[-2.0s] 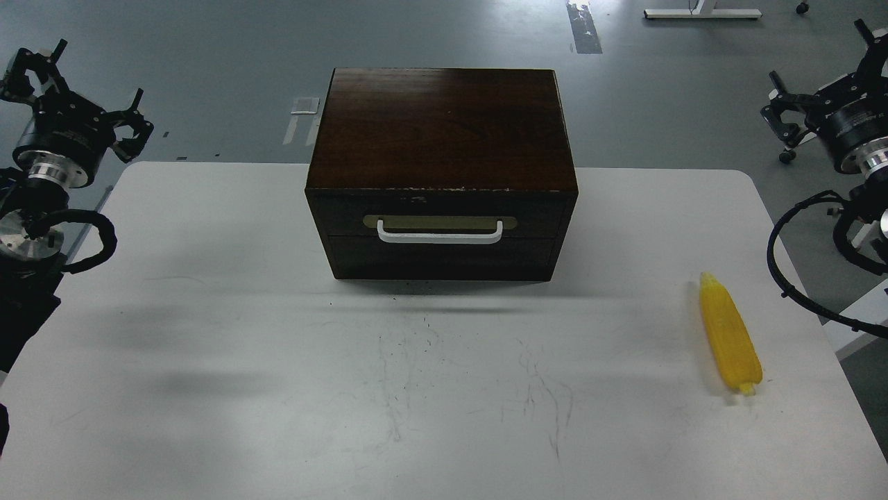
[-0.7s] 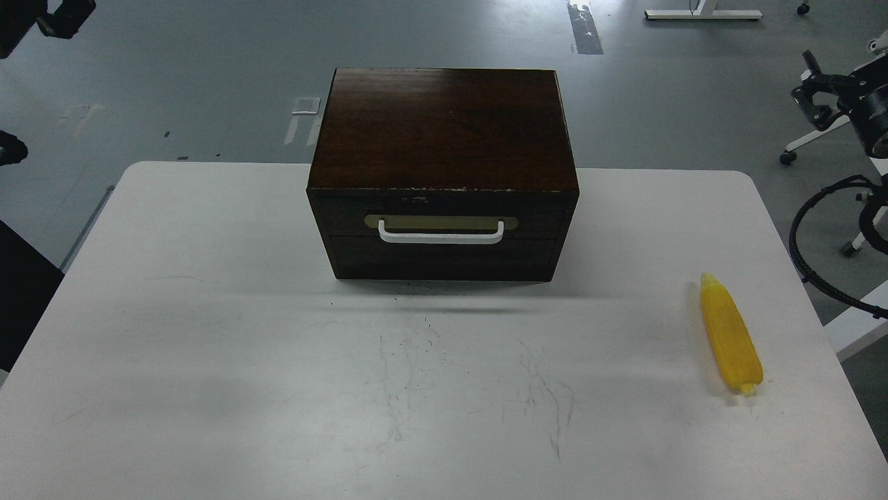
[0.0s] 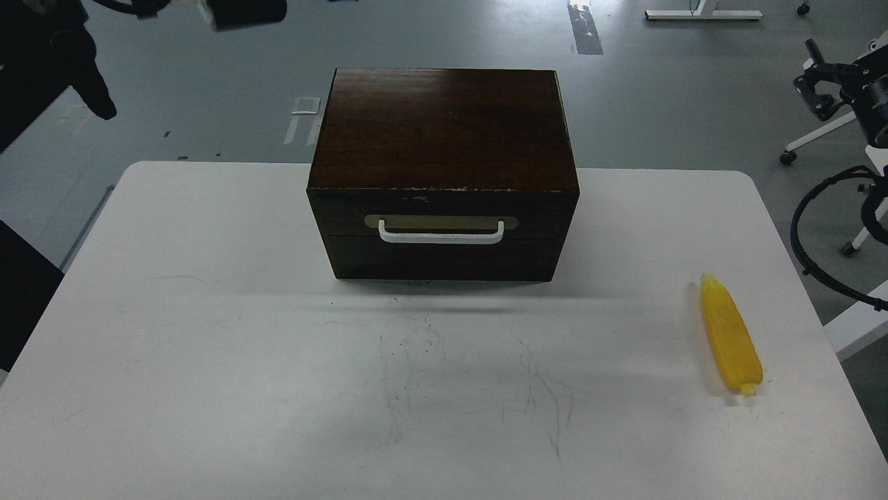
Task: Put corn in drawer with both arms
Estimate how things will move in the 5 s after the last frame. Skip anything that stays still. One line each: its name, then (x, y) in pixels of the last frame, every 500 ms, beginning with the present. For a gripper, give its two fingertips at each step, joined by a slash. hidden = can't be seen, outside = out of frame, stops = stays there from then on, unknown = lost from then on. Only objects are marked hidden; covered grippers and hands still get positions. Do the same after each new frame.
dark wooden drawer with white handle: (441, 217) (441, 217) (441, 217) (441, 217) (441, 217) (441, 217) (441, 218) (441, 229) (441, 238) (441, 249) (441, 251)
robot's left gripper: outside (458, 241)/(450, 181) (446, 276)/(445, 223) (439, 270)/(436, 220) (440, 271)/(438, 232) (435, 265)/(431, 227) (439, 269)/(437, 240) (446, 300)/(447, 269) (453, 315)/(455, 284) (465, 332)/(469, 299) (468, 345)/(476, 288)
robot's right gripper: outside/(818, 41) outside/(819, 41) outside/(826, 41) outside/(829, 41) outside/(838, 40) outside/(839, 40) outside/(842, 44) outside/(845, 42) outside/(852, 42) stops

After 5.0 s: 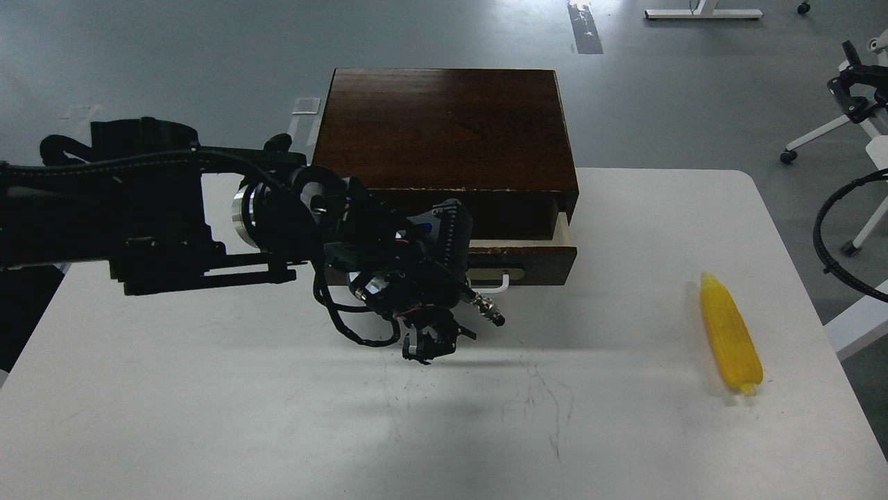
yellow corn cob: (730, 333) (730, 333) (730, 333) (730, 333) (730, 333) (730, 333) (721, 332) (705, 285) (655, 98) (482, 102) (458, 191)
robot's left gripper: (468, 345)/(476, 289) (541, 241)/(516, 177) outside outside outside outside outside outside outside outside outside
robot's right gripper: outside/(855, 44) outside/(843, 38) outside/(786, 6) (690, 139)/(743, 149) (704, 271)/(756, 278) (713, 307)/(756, 311) (696, 320)/(715, 321) (694, 278)/(699, 278) (631, 78)/(636, 77) (457, 96)/(461, 90) (443, 196)/(445, 186)

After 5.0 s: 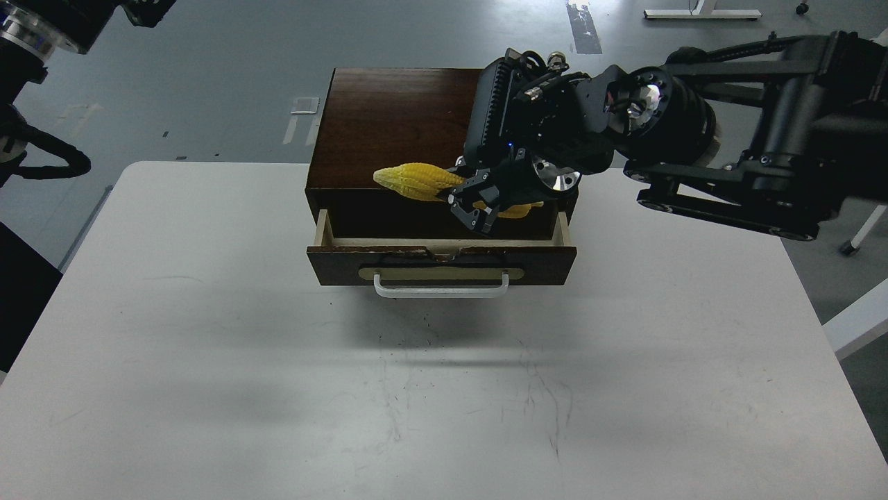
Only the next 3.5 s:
yellow corn cob: (458, 190) (462, 203) (456, 218) (449, 233) stops
robot's left gripper: outside outside outside outside outside outside outside outside/(128, 19)
robot's right gripper: (440, 194)/(442, 186) (449, 219)/(456, 188) (449, 226)/(457, 188) (447, 229)/(459, 177) (439, 109)/(485, 63) outside outside outside/(785, 2)

